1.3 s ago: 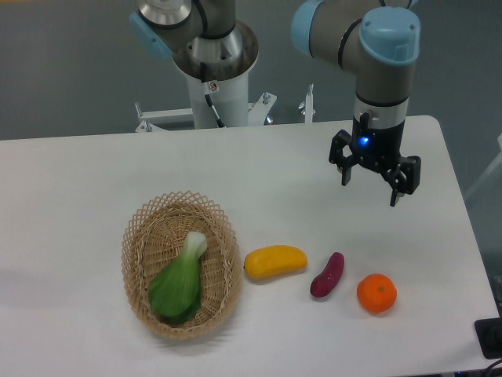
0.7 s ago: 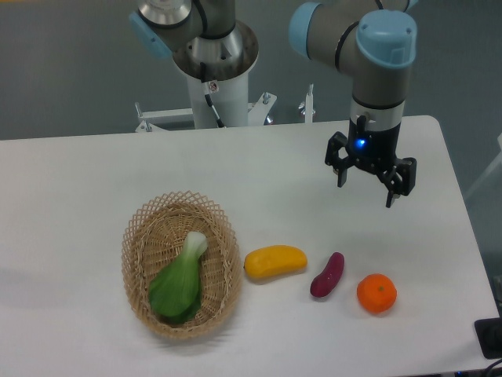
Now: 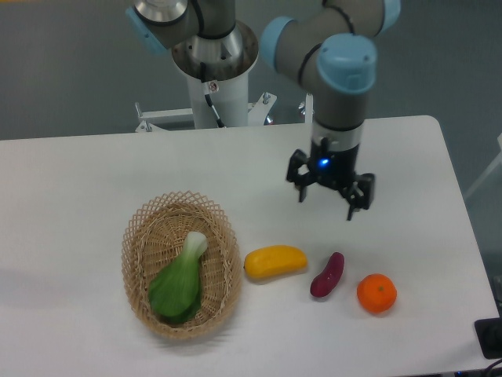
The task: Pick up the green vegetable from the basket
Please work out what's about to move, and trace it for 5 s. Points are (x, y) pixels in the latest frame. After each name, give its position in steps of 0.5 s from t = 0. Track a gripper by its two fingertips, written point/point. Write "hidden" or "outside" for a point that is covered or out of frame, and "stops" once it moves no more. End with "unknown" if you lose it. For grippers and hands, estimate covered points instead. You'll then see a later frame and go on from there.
green bok choy: (178, 282) (178, 282) (178, 282) (178, 282) (178, 282) (176, 282) (186, 279) (220, 271) (254, 262) (341, 217) (367, 203)
gripper: (349, 215)/(305, 198) (272, 236)/(231, 221) (218, 249)/(178, 235) (208, 257)/(171, 242) (205, 259)/(169, 244) (203, 263)/(178, 252) (198, 262)/(182, 255) (206, 259)/(189, 251) (276, 243)/(257, 235) (375, 196)/(356, 187) (394, 186)/(376, 176)

